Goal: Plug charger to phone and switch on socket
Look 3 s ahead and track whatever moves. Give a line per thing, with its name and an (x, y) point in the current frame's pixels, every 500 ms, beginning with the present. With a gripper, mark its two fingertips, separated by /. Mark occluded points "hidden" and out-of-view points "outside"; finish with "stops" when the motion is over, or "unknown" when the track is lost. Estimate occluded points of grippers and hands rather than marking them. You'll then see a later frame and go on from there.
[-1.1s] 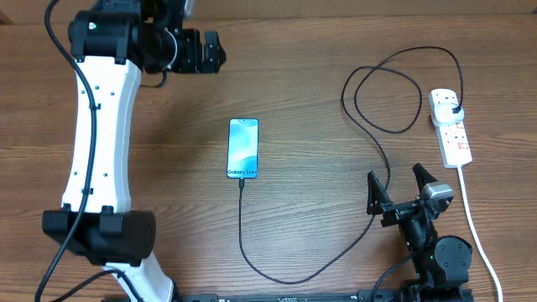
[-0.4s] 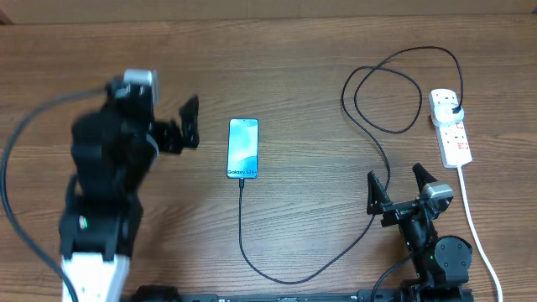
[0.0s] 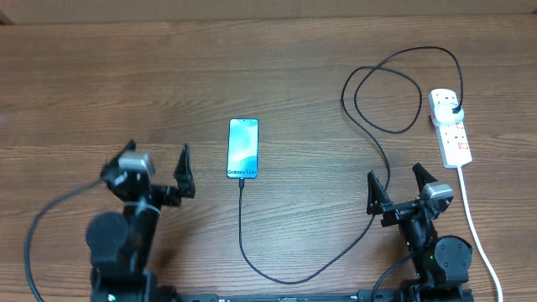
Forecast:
robot's left gripper: (136, 144)/(185, 147) (142, 171)/(188, 172) (145, 176)/(190, 178) stops

